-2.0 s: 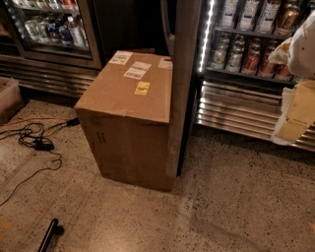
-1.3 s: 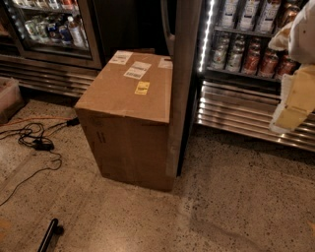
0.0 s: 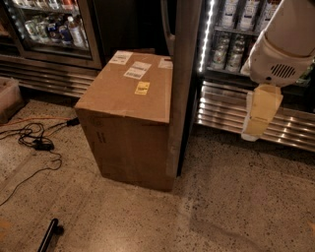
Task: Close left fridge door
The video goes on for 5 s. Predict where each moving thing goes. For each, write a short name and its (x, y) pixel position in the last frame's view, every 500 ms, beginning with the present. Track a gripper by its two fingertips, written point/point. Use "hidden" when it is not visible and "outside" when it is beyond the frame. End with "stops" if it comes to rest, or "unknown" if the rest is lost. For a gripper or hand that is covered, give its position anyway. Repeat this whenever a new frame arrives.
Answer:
steel-framed glass fridge door: (183, 81) (183, 81) (183, 81) (183, 81) (183, 81) (183, 81) (183, 81) (191, 82) (213, 85) (197, 88) (192, 89)
robot gripper: (248, 139)/(242, 72) (238, 157)/(231, 95) (234, 167)/(226, 106) (222, 167)/(216, 106) (205, 170)/(203, 108) (179, 178)/(179, 115) (168, 182)/(169, 119) (158, 186)/(159, 122) (148, 190)/(150, 125) stops

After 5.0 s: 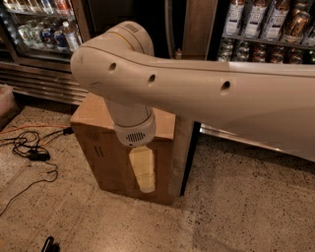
steel-framed glass fridge door: (192, 89) (192, 89) (192, 89) (192, 89) (192, 89) (196, 89) (208, 91) (186, 91) (173, 90) (164, 88) (156, 86)
robot gripper: (148, 190)/(149, 125) (151, 159)/(150, 98) (147, 124)/(146, 69) (141, 111)/(141, 59) (141, 107)/(141, 66) (141, 101)/(140, 77) (140, 94)/(140, 89) stops

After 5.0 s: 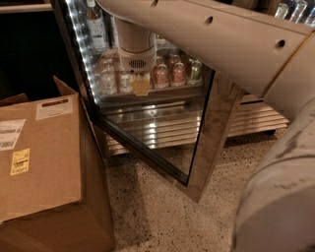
steel-framed glass fridge door: (156, 86) (119, 79) (101, 80) (93, 84) (86, 89) (83, 93) (80, 98) (78, 101) stops
robot gripper: (142, 94)/(142, 89) (141, 96)/(141, 90) (141, 96)/(141, 91) (141, 96)/(141, 91) (141, 96)/(141, 91) (141, 97)/(141, 91) (140, 98)/(140, 92) (139, 101)/(139, 95) (140, 110)/(140, 104) (140, 119)/(140, 113) (139, 137)/(139, 130)

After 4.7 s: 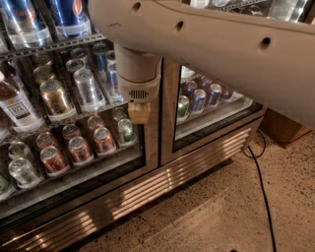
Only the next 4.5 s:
steel-framed glass fridge door: (78, 101) (78, 101) (78, 101) (78, 101) (78, 99) (78, 95) (78, 93) (77, 90) (77, 84) (77, 84)
robot gripper: (140, 122)/(140, 116) (139, 144)/(139, 138) (143, 148)/(143, 142) (157, 143)/(155, 137) stops

